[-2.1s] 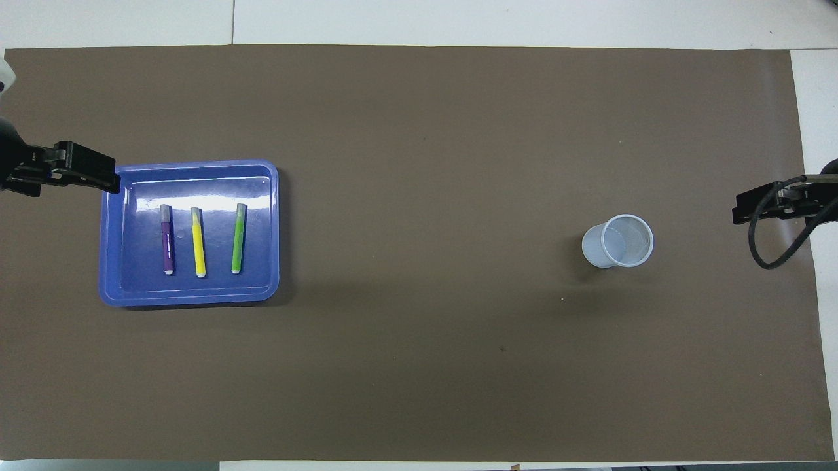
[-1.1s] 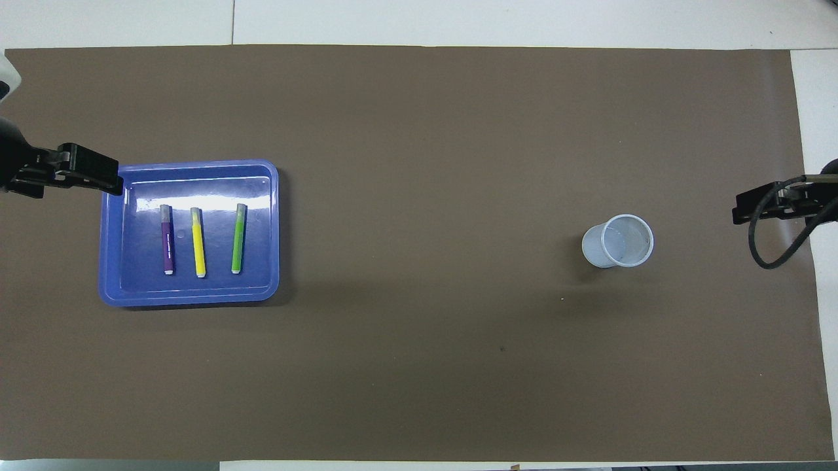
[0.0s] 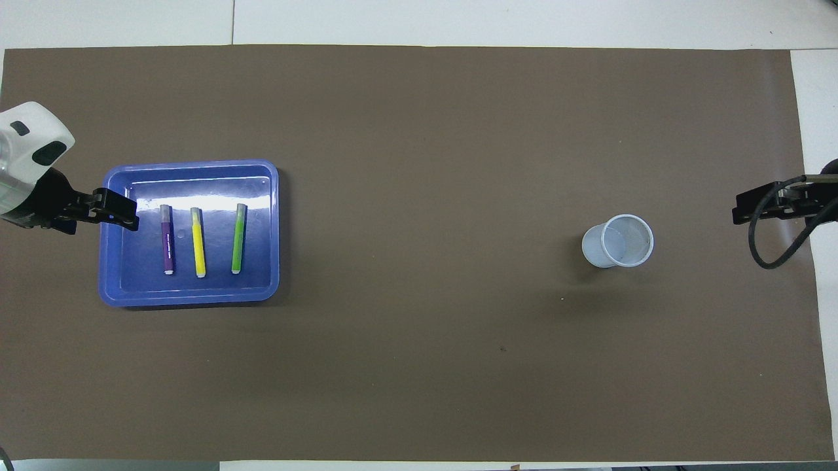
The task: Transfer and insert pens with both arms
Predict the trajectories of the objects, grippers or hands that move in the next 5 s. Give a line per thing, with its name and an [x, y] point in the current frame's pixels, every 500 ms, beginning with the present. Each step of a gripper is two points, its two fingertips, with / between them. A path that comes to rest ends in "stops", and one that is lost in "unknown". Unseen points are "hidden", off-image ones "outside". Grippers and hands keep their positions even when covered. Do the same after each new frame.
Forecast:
purple pen: [168, 239] [168, 239] [168, 239] [168, 239] [167, 239] [165, 239] [162, 238] [157, 228] [194, 216] [267, 207] [333, 205]
robot's left gripper: [131, 223]/[72, 226] [151, 229]/[100, 230] [171, 229]/[125, 229] [178, 232]/[142, 232] [176, 232]/[149, 232] [169, 231]/[160, 231] [167, 230]/[159, 230] [156, 215]/[147, 215] [190, 199]/[180, 203] [271, 192]/[264, 202] [323, 193]/[318, 204]

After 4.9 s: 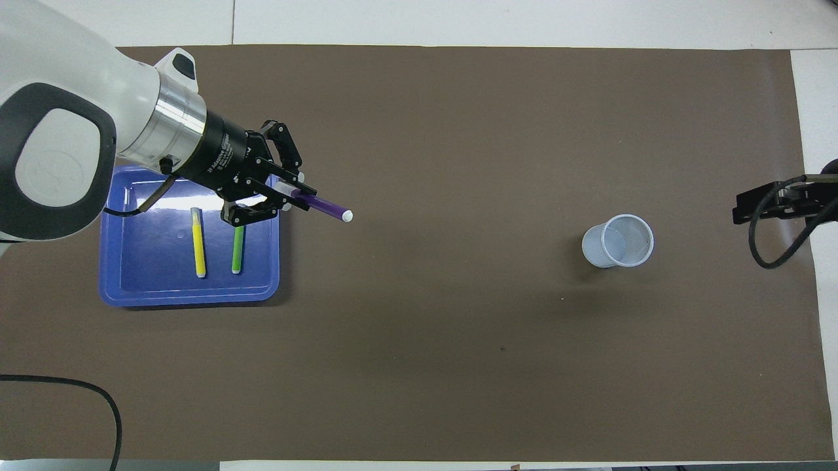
purple pen: [317, 204] [378, 218] [431, 240] [474, 251] [471, 239] [471, 238] [471, 237] [470, 236] [468, 234] [467, 232] [513, 226]
robot's left gripper: [308, 192]/[303, 203] [368, 206]/[366, 218] [419, 240]/[420, 251] [456, 250]/[458, 261] [455, 239]/[458, 251] [457, 238]/[460, 249] [458, 237]/[461, 249] [456, 235]/[459, 247] [457, 234]/[461, 245] [456, 229]/[459, 241] [458, 213]/[471, 251]
robot's right gripper: [807, 219]/[738, 216] [807, 219]/[738, 216] [790, 230]/[722, 230] [652, 249]/[597, 249] [554, 256]/[503, 242] [515, 246]/[473, 224] [504, 242]/[470, 222] [500, 235]/[469, 216] [501, 232]/[472, 214] [491, 221]/[482, 215] [502, 218]/[494, 212]

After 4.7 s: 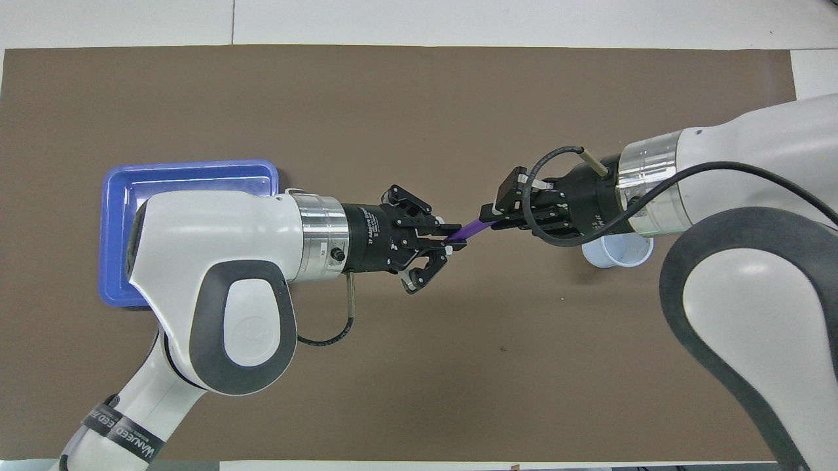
purple pen: [467, 232] [535, 223] [603, 214] [640, 213] [628, 224] [618, 232] [619, 234] [619, 235] hidden hidden hidden
robot's left gripper: [457, 228]/[460, 240] [444, 200]/[464, 254] [352, 187]/[362, 249] [281, 214]/[260, 275] [187, 218]/[144, 263] [164, 215]/[110, 235] [168, 205]/[117, 210] [192, 219]/[149, 223] [203, 232]/[165, 236] [208, 237]/[180, 240] [198, 239]/[189, 240]
robot's right gripper: [492, 220]/[483, 214] [536, 224]/[527, 221] [661, 206]/[651, 211] [646, 188]/[637, 193] [642, 207]/[634, 212] [656, 210]/[630, 227] [611, 209]/[570, 214] [510, 217]/[471, 192] [451, 232]/[412, 200] [438, 238]/[398, 205] [428, 236]/[388, 202]

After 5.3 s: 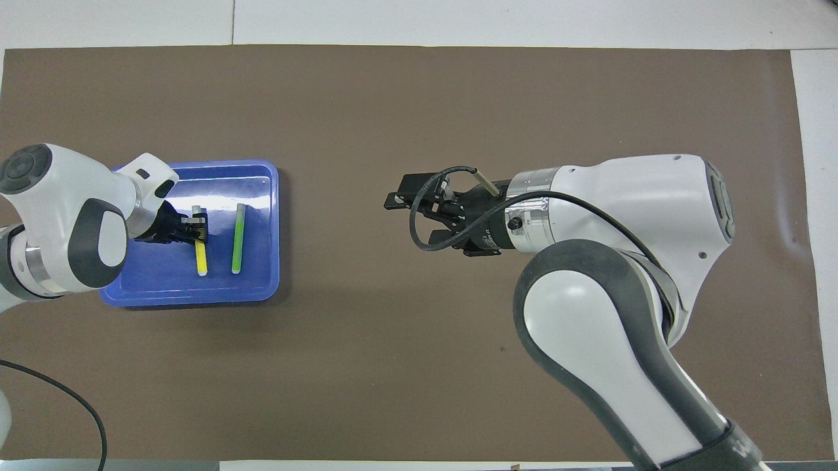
yellow pen: [199, 241] [220, 211] [310, 203] [343, 216] [357, 229] [360, 231] [359, 228] [358, 227] [405, 229] [553, 240] [606, 235]
robot's left gripper: [203, 236]/[195, 237] [214, 199]/[207, 205] [308, 195]/[305, 205] [339, 211]/[337, 222] [355, 224]/[353, 235] [357, 225]/[356, 236] [357, 222]/[355, 233] [355, 220]/[354, 231] [357, 212]/[354, 237] [343, 183]/[336, 244] [289, 177]/[270, 233]
robot's right gripper: [429, 236]/[389, 202] [426, 233]/[388, 196] [393, 237]/[357, 197] [396, 237]/[364, 200] [389, 232]/[365, 204] [386, 233]/[363, 206] [381, 233]/[362, 212] [376, 226]/[369, 218] [405, 225]/[397, 218] [578, 233]/[569, 233] [658, 210]/[650, 216]

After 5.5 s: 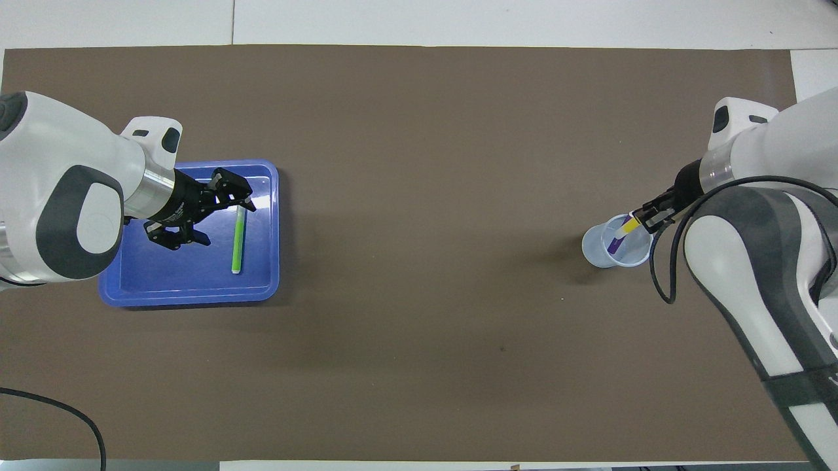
green pen: [238, 238] [238, 238] [238, 238] [237, 238] [233, 236] [230, 232] [245, 225] [322, 219] [398, 237] stops
robot's left gripper: [249, 205]/[208, 237] [247, 222]/[203, 228] [250, 234]/[213, 230] [248, 232]/[224, 230] [239, 229]/[232, 228] [227, 222]/[219, 222] [242, 208]/[234, 213] [319, 207]/[315, 218] [393, 230]/[392, 241] stops
robot's right gripper: [645, 210]/[637, 216] [654, 212]/[628, 231] [619, 213]/[577, 232] [532, 228]/[490, 215] [501, 236]/[461, 214] [497, 233]/[460, 207] [482, 234]/[444, 208] [469, 235]/[434, 203] [449, 245]/[411, 214] [443, 252]/[405, 229] [434, 244]/[410, 230]

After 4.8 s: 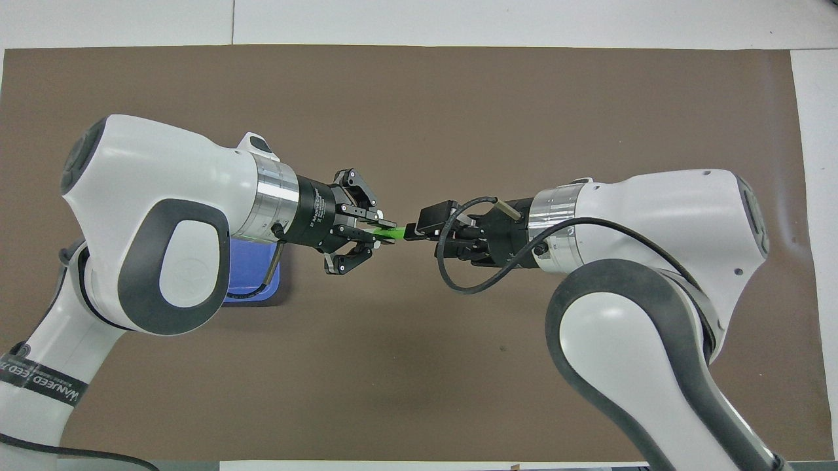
green pen: [398, 234] [398, 233] [413, 234] [474, 231] [635, 218] [639, 226] [628, 238] [610, 237] stops
robot's left gripper: [389, 226]/[389, 237] [390, 225]/[389, 236] [392, 226]/[391, 237] [378, 188]/[376, 245] [367, 178]/[366, 243] [360, 174]/[360, 238] [308, 178]/[294, 240] [249, 204]/[205, 244] [174, 218]/[108, 227] [113, 229]/[37, 218] [116, 225]/[41, 217]
robot's right gripper: [436, 249]/[407, 232] [430, 240]/[413, 229] [424, 235]/[416, 230] [488, 235]/[480, 231] [664, 207]/[655, 213] [660, 210]/[652, 217] [659, 224]/[645, 235] [704, 205]/[658, 241] [743, 221]/[680, 243] [800, 218]/[732, 233] [805, 224]/[735, 240]

